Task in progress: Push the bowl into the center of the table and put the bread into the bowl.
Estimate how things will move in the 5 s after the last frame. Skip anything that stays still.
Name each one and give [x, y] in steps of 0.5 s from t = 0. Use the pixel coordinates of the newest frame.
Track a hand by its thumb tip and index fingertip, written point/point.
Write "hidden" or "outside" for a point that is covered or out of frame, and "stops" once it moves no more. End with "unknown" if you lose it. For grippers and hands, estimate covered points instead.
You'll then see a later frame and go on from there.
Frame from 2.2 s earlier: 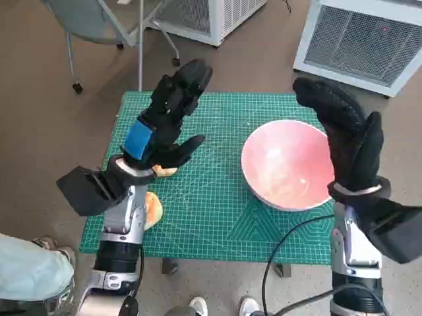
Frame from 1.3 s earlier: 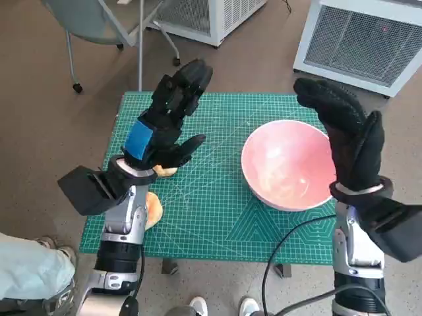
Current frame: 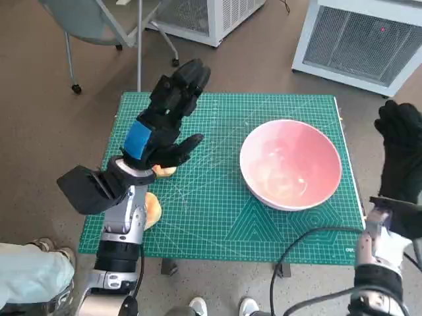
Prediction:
pink bowl: [291, 165] [283, 163] [275, 161] [265, 159] [246, 160] [230, 160] stops
left robot hand: [202, 136]/[208, 68] [196, 136]/[201, 69] [191, 136]/[195, 69] [184, 137]/[186, 70] [172, 140]/[171, 73] [166, 142]/[164, 77] [165, 141]/[161, 77] [164, 137]/[158, 74] [161, 137]/[154, 72] [158, 145]/[154, 85] [156, 157]/[158, 108]
right robot hand: [421, 125]/[405, 105] [403, 131]/[381, 112] [384, 137]/[357, 120] [365, 141]/[334, 125] [342, 134]/[312, 120] [327, 126]/[296, 114] [347, 109]/[312, 97] [368, 97]/[317, 76] [380, 109]/[309, 80] [382, 118]/[305, 88] [379, 118]/[303, 89]

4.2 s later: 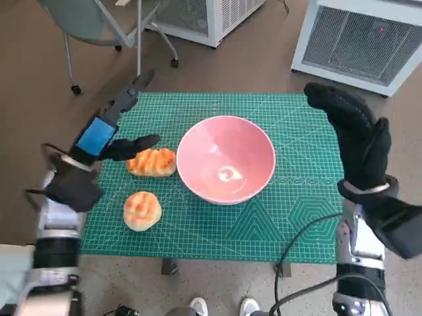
oblong bread loaf: [153, 163] [153, 163] [153, 163] [153, 163] [153, 163] [150, 148] [148, 110] [184, 110] [222, 142] [233, 160] [225, 162]
left robot hand: [160, 138]/[152, 72] [157, 150]/[156, 94] [155, 162]/[159, 117] [153, 174]/[162, 140] [153, 175]/[165, 144] [149, 162]/[160, 130] [146, 128]/[156, 90] [179, 127]/[196, 90] [212, 154]/[236, 124] [221, 171]/[249, 141] [214, 178]/[247, 134]
right robot hand: [384, 118]/[307, 87] [381, 118]/[304, 88] [378, 118]/[302, 90] [375, 118]/[299, 91] [378, 117]/[300, 89] [378, 117]/[299, 89] [373, 118]/[296, 91] [367, 120]/[290, 94] [365, 123]/[289, 97] [367, 126]/[290, 100] [367, 128]/[290, 101]

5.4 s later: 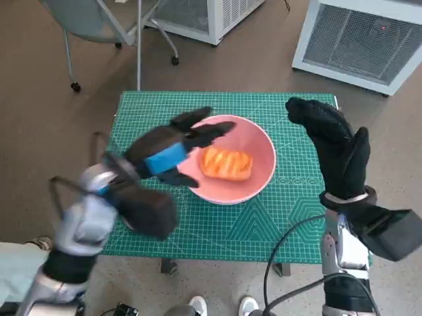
round bread bun: [144, 211] [144, 211] [144, 211] [144, 211] [144, 211] [144, 210] [142, 209] [141, 207] [136, 167] [152, 120] [208, 118]
left robot hand: [198, 185]/[236, 124] [143, 206]/[176, 140] [117, 228]/[150, 162] [124, 241]/[155, 181] [133, 240]/[162, 186] [138, 232]/[165, 189] [141, 227]/[162, 196] [141, 223]/[160, 196] [134, 186]/[153, 152] [156, 144]/[167, 103] [204, 141]/[231, 103]
right robot hand: [363, 128]/[288, 102] [362, 130]/[287, 104] [360, 130]/[285, 106] [358, 128]/[283, 106] [356, 127]/[281, 107] [354, 126]/[279, 108] [354, 128]/[279, 109] [354, 128]/[280, 110] [355, 129]/[280, 110] [354, 128]/[280, 110] [359, 128]/[283, 110]

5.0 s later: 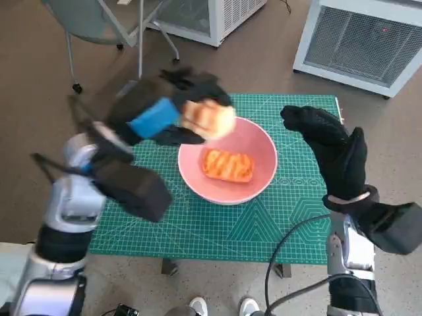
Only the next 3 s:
round bread bun: [208, 118] [231, 138] [229, 156] [228, 173] [224, 177] [221, 179] [220, 179]
left robot hand: [204, 141]/[231, 103] [228, 158]/[255, 126] [227, 163]/[257, 121] [227, 168]/[259, 116] [221, 159]/[241, 82] [212, 141]/[221, 58] [204, 122]/[204, 43]
right robot hand: [359, 128]/[283, 110] [365, 132]/[288, 112] [372, 135]/[292, 112] [378, 137]/[296, 112] [381, 136]/[302, 106] [383, 129]/[301, 95] [383, 120]/[297, 82]

